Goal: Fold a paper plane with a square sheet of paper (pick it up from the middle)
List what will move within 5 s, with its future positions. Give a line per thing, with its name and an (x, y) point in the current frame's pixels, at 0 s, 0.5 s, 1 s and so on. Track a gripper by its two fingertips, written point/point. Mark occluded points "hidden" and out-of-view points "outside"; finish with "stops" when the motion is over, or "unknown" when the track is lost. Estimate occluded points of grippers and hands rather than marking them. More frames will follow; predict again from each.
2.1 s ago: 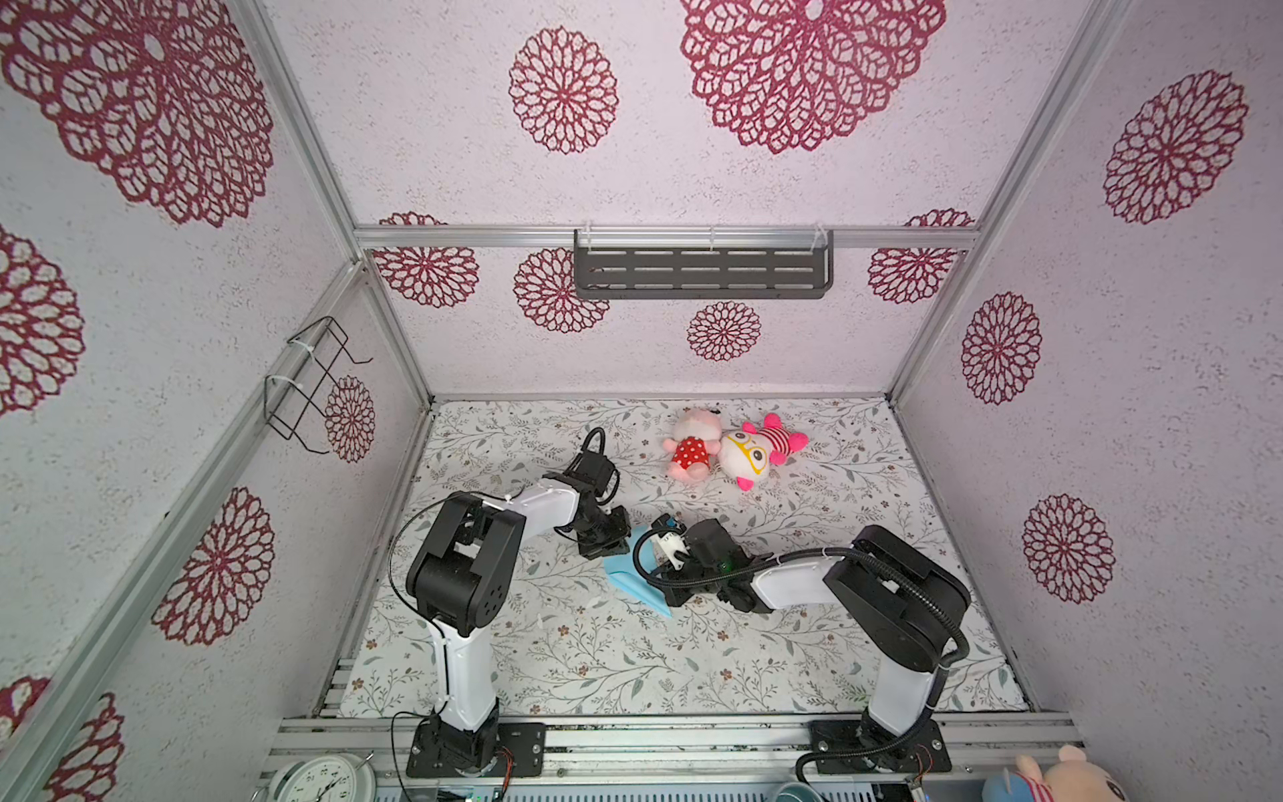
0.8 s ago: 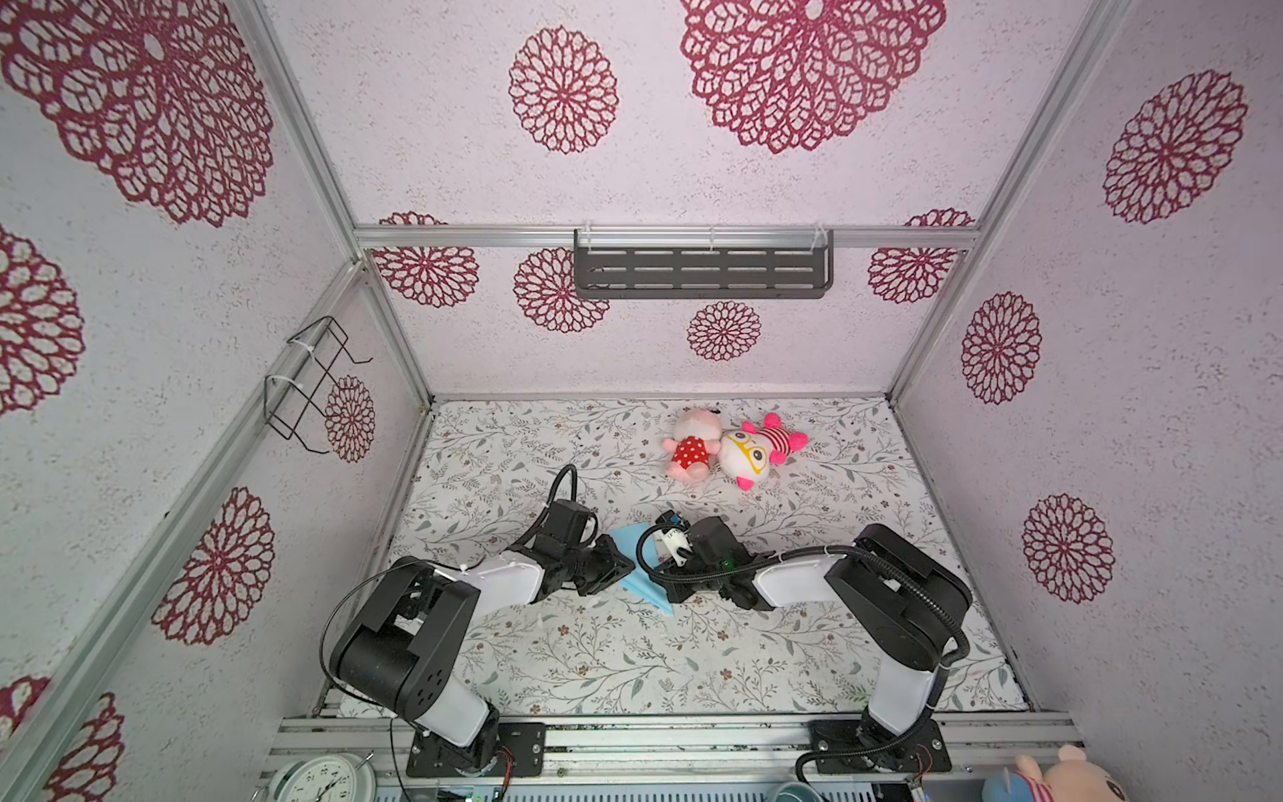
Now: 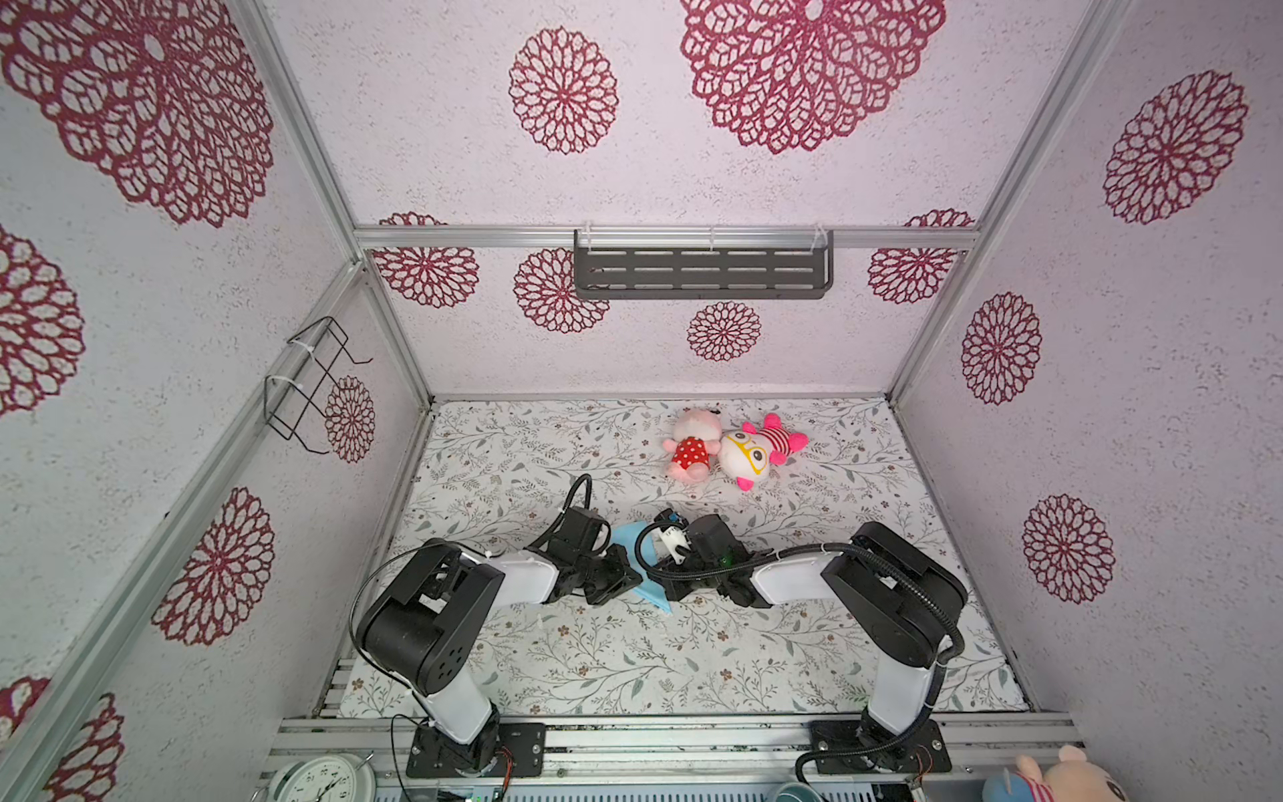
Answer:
robot's right gripper: (649, 575)/(650, 574) (647, 575)/(651, 573) (650, 565)/(658, 561) (647, 587)/(651, 582) (650, 597)/(651, 594) (651, 597)/(653, 595) (651, 597)/(651, 595) (649, 596)/(650, 594) (650, 595)/(651, 593) (643, 597)/(644, 596) (656, 601)/(657, 600)

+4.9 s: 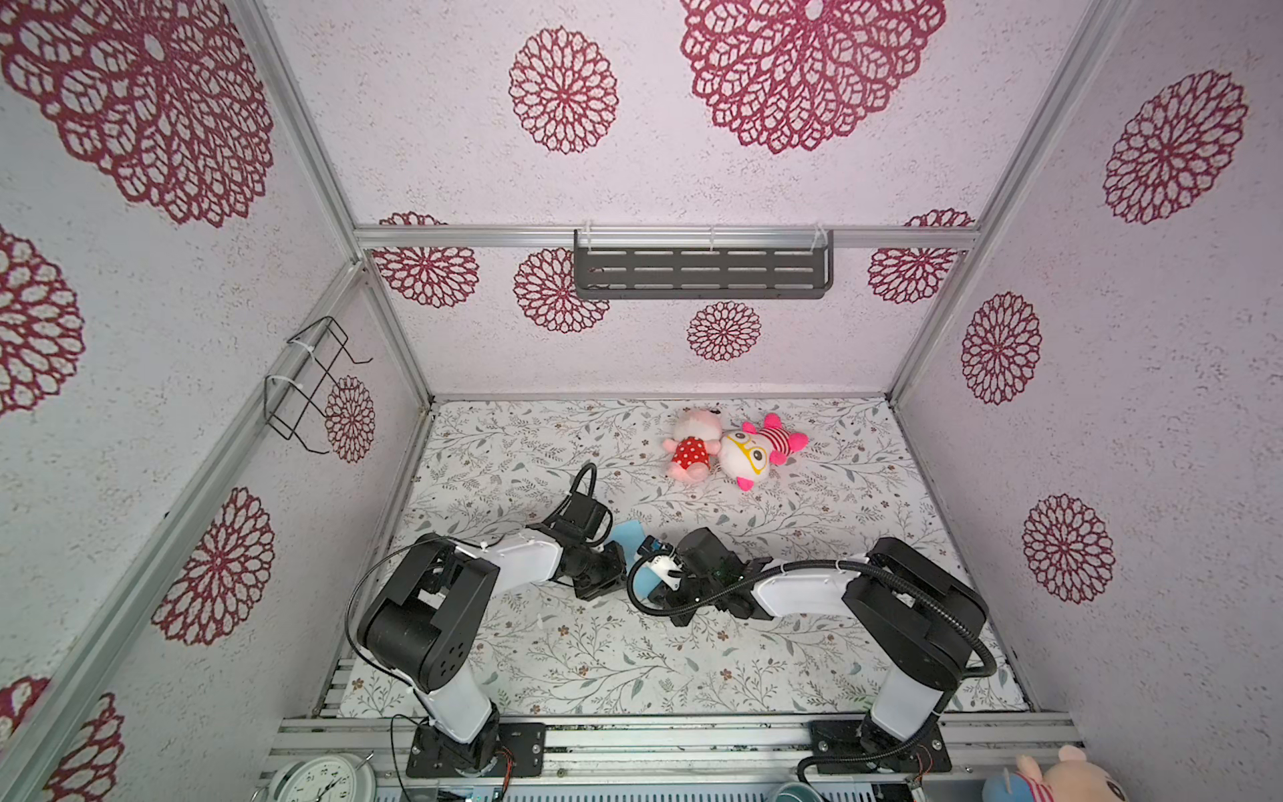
robot's left gripper: (625, 583)/(626, 583) (625, 583)/(626, 583) (626, 583)/(626, 583) (623, 582)/(624, 582) (609, 579)/(609, 579) (578, 571)/(583, 570) (567, 560)/(598, 544) (587, 577)/(617, 552) (612, 579)/(630, 561) (615, 578)/(627, 565) (621, 570)/(628, 562)
robot's right gripper: (651, 599)/(652, 598) (675, 610)/(675, 609) (655, 587)/(655, 586) (656, 596)/(657, 595) (656, 596)/(657, 595) (655, 595)/(658, 591) (643, 572)/(658, 560) (652, 566)/(653, 565) stops

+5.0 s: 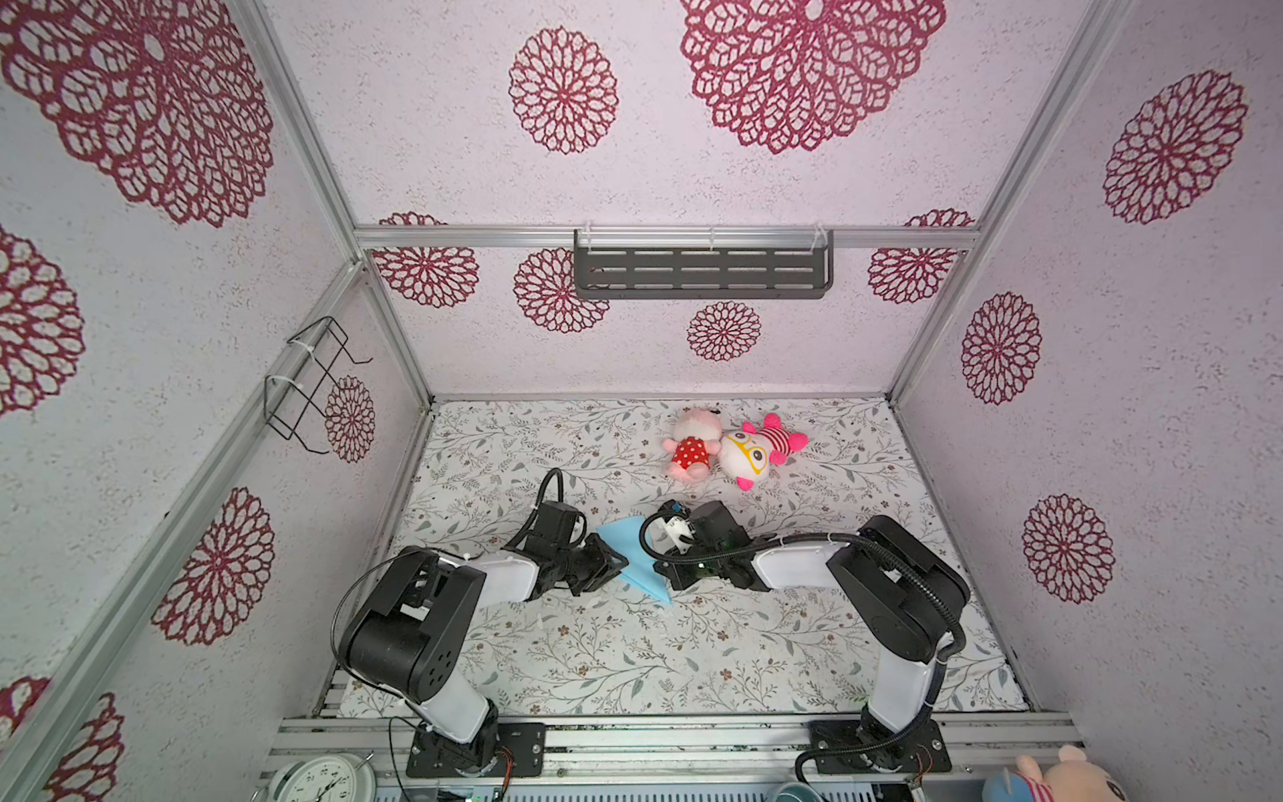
robot's left gripper: (621, 570)/(628, 562) (627, 565)/(627, 564) (626, 558)/(626, 558) (625, 559)/(625, 559) (625, 560)/(625, 559) (622, 564)/(630, 553) (626, 562)/(629, 557) (628, 558)/(628, 558) (627, 559)/(628, 557) (627, 558)/(628, 556) (606, 548)/(612, 537)
robot's right gripper: (655, 568)/(657, 567) (656, 562)/(676, 549) (649, 586)/(661, 566) (651, 580)/(659, 567) (649, 578)/(655, 568) stops

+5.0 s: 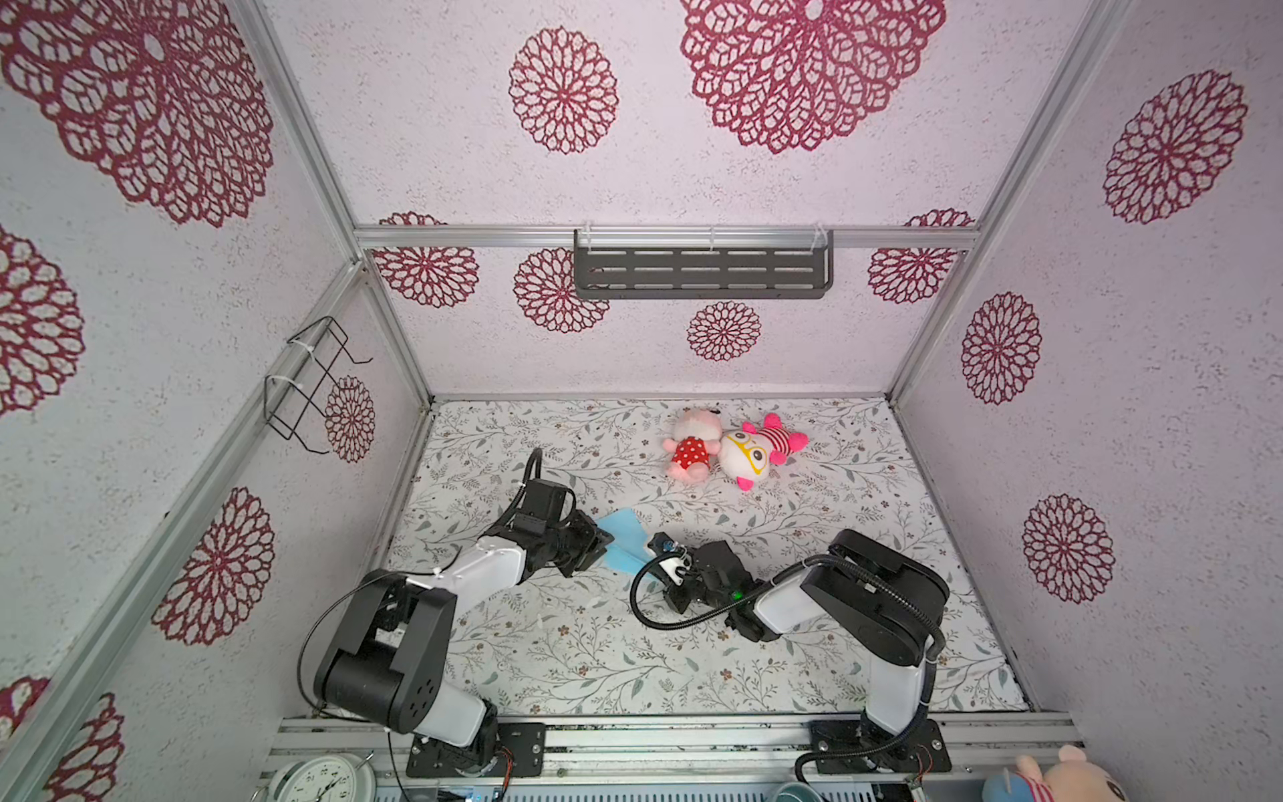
robot's left gripper: (606, 548)/(612, 537) (596, 563)/(603, 553) (615, 567)/(621, 559) (618, 568)/(630, 553) (618, 565)/(632, 551) stops

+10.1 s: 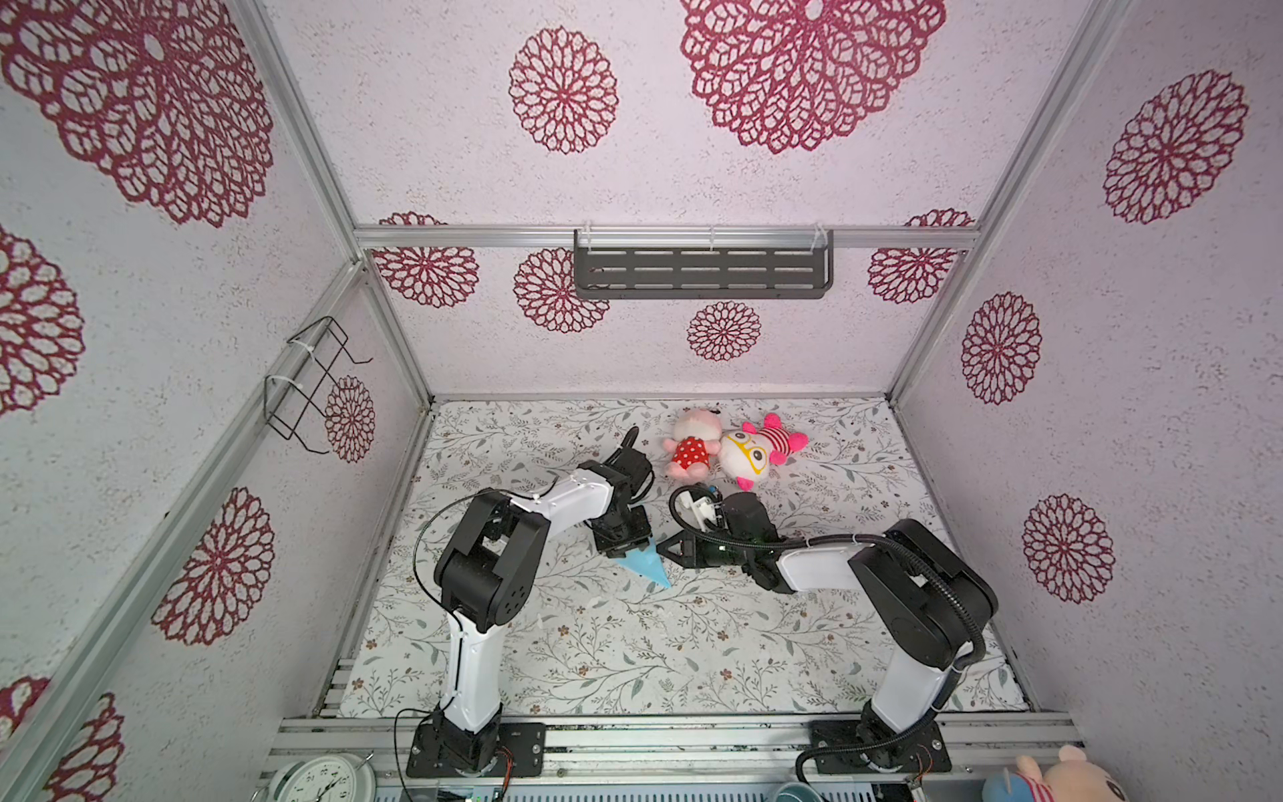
robot's right gripper: (657, 549)/(660, 549) (655, 567)/(656, 567) (657, 570)/(659, 570) stops

